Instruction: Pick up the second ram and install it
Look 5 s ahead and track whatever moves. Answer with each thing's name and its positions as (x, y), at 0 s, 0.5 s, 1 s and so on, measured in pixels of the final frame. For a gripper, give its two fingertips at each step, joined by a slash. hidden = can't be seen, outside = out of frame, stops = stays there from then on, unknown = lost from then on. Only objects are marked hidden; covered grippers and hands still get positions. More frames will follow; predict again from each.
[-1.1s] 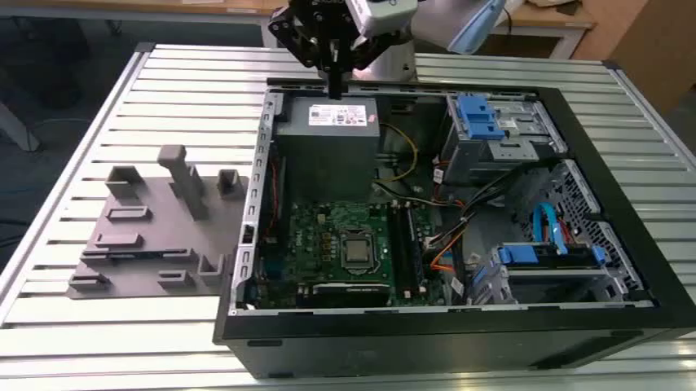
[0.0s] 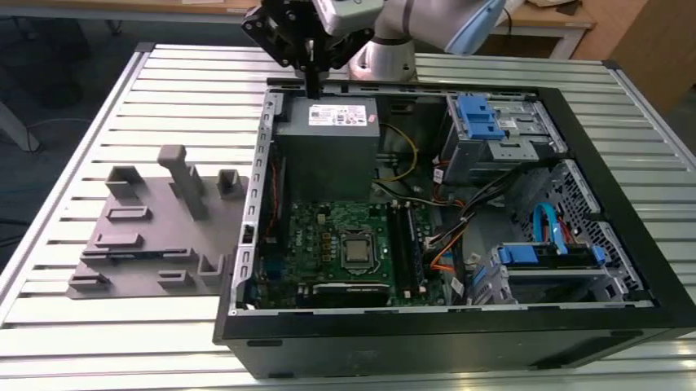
gripper: (317, 95)/(317, 95) (304, 95)/(304, 95) (293, 94)/(293, 94) (283, 94)/(283, 94) (272, 94)/(272, 94) (261, 94)/(261, 94) (252, 94)/(252, 94) (243, 93)/(243, 93) (234, 93)/(234, 93) (225, 94)/(225, 94) (217, 94)/(217, 94)

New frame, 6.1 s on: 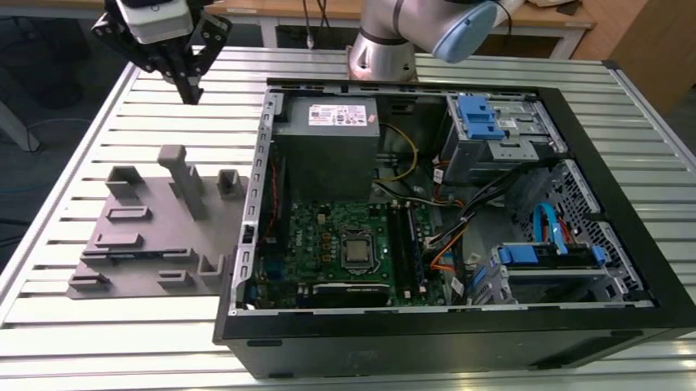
gripper: (195, 100)/(195, 100) (185, 103)/(185, 103) (177, 107)/(177, 107) (169, 111)/(169, 111) (162, 113)/(162, 113) (157, 115)/(157, 115) (152, 117)/(152, 117) (146, 119)/(146, 119) (141, 121)/(141, 121) (139, 125)/(139, 125) (139, 129)/(139, 129)

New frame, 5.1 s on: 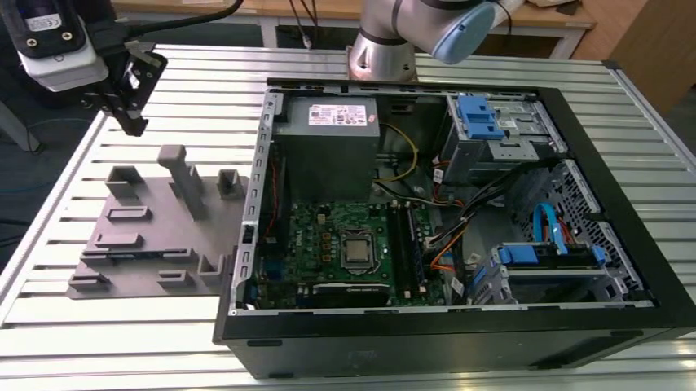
gripper: (139, 130)/(139, 130) (139, 134)/(139, 134) (139, 138)/(139, 138) (140, 142)/(140, 142) (139, 146)/(139, 146) (139, 150)/(139, 150) (139, 154)/(139, 154) (139, 158)/(139, 158) (139, 162)/(139, 162) (139, 166)/(139, 166) (139, 169)/(139, 169)

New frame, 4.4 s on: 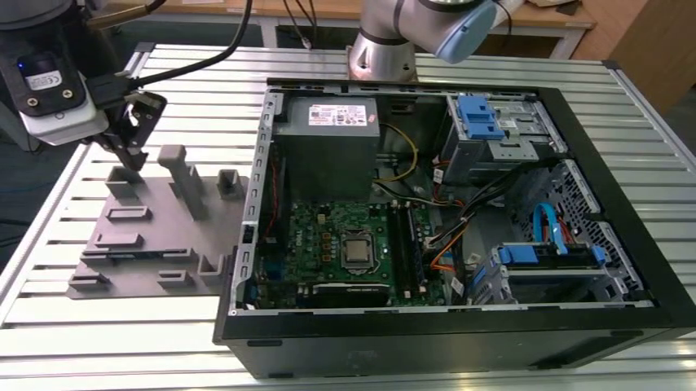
gripper: (139, 165)/(139, 165) (139, 169)/(139, 169) (139, 172)/(139, 172) (139, 177)/(139, 177) (139, 183)/(139, 183) (140, 188)/(140, 188) (134, 194)/(134, 194) (130, 198)/(130, 198) (125, 201)/(125, 201) (123, 203)/(123, 203) (122, 205)/(122, 205)

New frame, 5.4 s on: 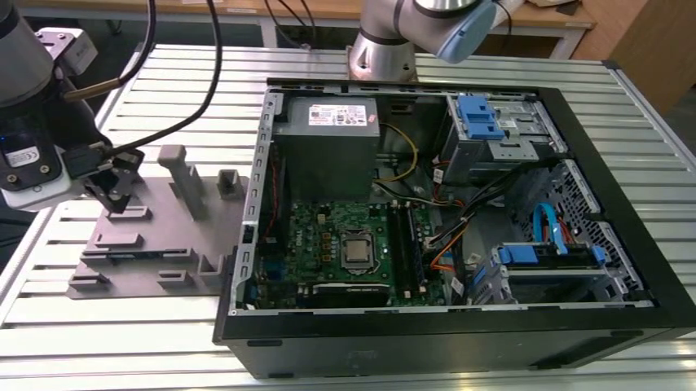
gripper: (121, 207)/(121, 207) (119, 209)/(119, 209) (119, 211)/(119, 211) (118, 214)/(118, 214) (116, 218)/(116, 218) (118, 225)/(118, 225) (124, 229)/(124, 229) (129, 233)/(129, 233) (131, 237)/(131, 237) (130, 241)/(130, 241) (133, 244)/(133, 244)

